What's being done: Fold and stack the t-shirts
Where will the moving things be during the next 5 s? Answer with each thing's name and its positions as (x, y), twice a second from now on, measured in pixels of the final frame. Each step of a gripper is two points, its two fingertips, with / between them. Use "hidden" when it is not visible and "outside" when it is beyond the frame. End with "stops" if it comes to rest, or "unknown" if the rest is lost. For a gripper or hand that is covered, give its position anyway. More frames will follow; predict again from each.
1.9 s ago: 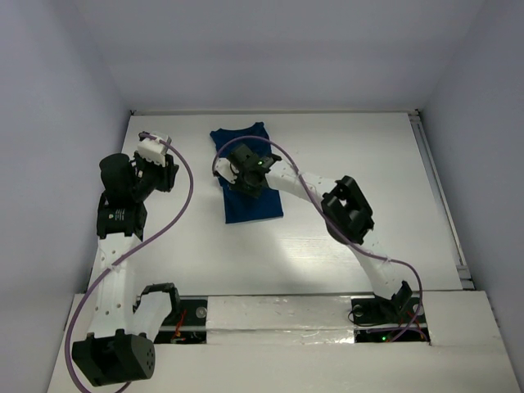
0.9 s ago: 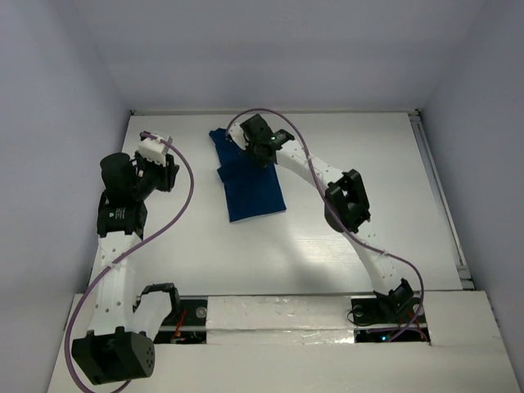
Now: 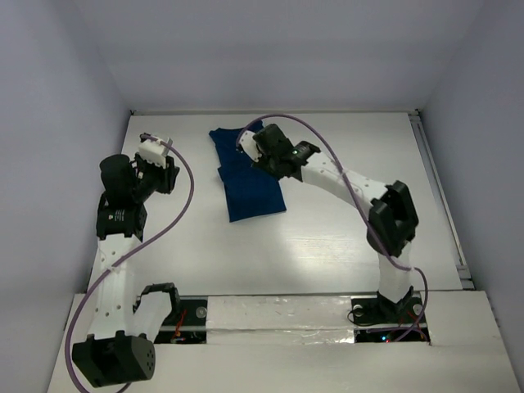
dark blue t-shirt: (250, 173) (250, 173) (250, 173) (250, 173) (248, 173) (247, 173) (252, 190) (254, 195) (259, 204) (266, 214) (267, 219)
robot's left gripper: (170, 164)/(178, 167) (164, 160)/(173, 162) (180, 158)/(186, 159) (188, 167)/(193, 168) (188, 166)/(194, 167) (190, 164)/(196, 165) (228, 169)/(230, 170) (245, 176)/(247, 177) (259, 206)/(260, 206) (264, 218)/(265, 219) (265, 234)/(266, 235)
robot's right gripper: (274, 169)/(277, 165) (268, 216)/(269, 210) (263, 213)/(264, 206) (262, 217)/(264, 209) (255, 217)/(257, 209) (254, 214)/(254, 214) (260, 234)/(260, 234) (264, 238)/(264, 238) (265, 241)/(265, 241) (268, 235)/(268, 235) (263, 221)/(263, 221)

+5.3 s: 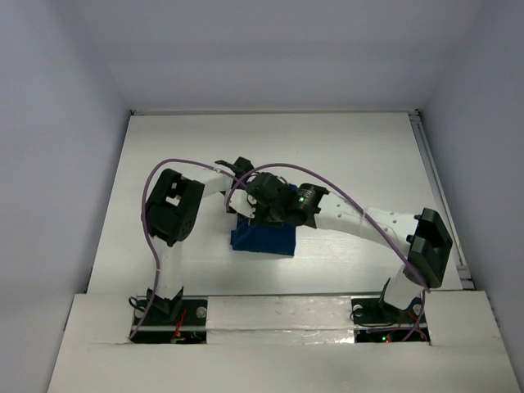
robot's left gripper: (262, 235)/(263, 236) (262, 178)/(263, 179) (259, 206)/(260, 206) (260, 210)/(261, 211) (259, 211)/(260, 212) (238, 163)/(239, 164) (215, 170)/(216, 170) (222, 183)/(223, 183) (238, 196)/(238, 197) (249, 215)/(249, 215) (259, 223)/(260, 223)
robot's right gripper: (266, 212)/(266, 212) (269, 205)/(269, 205) (270, 191)/(270, 191) (270, 184)/(270, 184) (273, 182)/(273, 182) (270, 183)/(270, 183) (269, 186)/(269, 186) (267, 182)/(269, 178) (274, 181)/(274, 181) (275, 235)/(275, 235) (279, 235)/(279, 235)

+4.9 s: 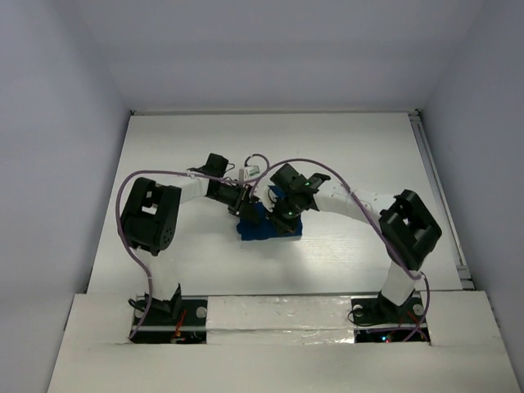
dark blue t-shirt: (269, 213) (269, 214) (269, 214) (269, 214) (269, 213) (269, 213) (270, 210) (274, 192) (274, 186) stops
robot's left gripper: (260, 220)/(260, 221) (260, 223)/(261, 223) (257, 194)/(257, 195) (242, 192)/(242, 192) (228, 175)/(229, 175) (258, 209)/(259, 210) (259, 210)/(260, 210) (263, 192)/(264, 192) (263, 187)/(264, 187) (259, 181)/(263, 181) (226, 140)/(232, 144)
robot's right gripper: (278, 234)/(278, 234) (280, 234)/(280, 234) (277, 218)/(277, 218) (279, 231)/(279, 231) (278, 213)/(278, 213) (282, 218)/(282, 218) (280, 217)/(280, 217) (286, 196)/(286, 196) (291, 192)/(291, 192) (292, 192)/(293, 191) (299, 165)/(300, 164)

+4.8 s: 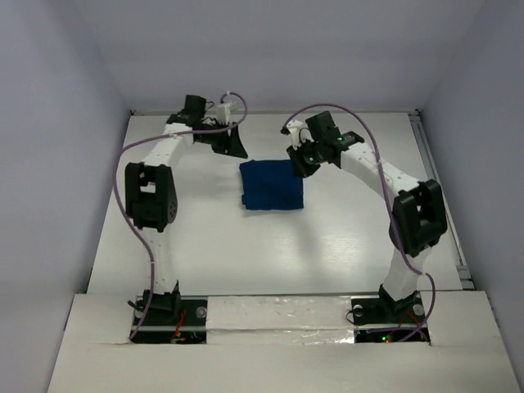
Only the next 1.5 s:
robot's left gripper: (242, 155)/(248, 156) (213, 164)/(222, 171) (186, 195)/(198, 201) (183, 194)/(195, 199)
robot's right gripper: (293, 174)/(294, 173) (323, 167)/(326, 165) (360, 183)/(372, 176) (365, 185)/(377, 178)

